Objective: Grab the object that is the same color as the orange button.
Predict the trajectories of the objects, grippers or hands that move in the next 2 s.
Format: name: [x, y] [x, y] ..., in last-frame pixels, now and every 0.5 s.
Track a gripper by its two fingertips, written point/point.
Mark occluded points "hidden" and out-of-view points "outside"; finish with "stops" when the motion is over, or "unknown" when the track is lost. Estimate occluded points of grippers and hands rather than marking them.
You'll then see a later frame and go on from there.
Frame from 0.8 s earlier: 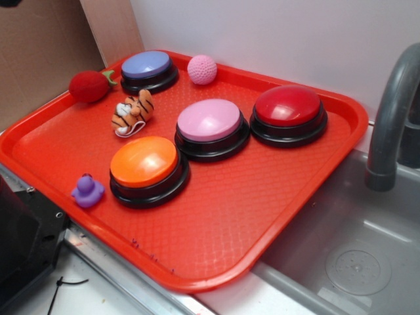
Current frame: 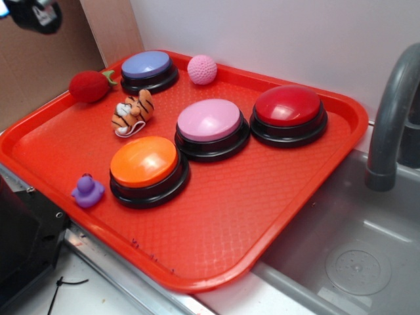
orange plush tiger: [133, 114] [133, 114] [133, 114] [131, 113] [109, 86]
robot's right gripper: [8, 13]/[49, 25] [72, 57]/[114, 68] [108, 91]/[149, 103] [113, 114]/[151, 123] [104, 98]/[127, 107]

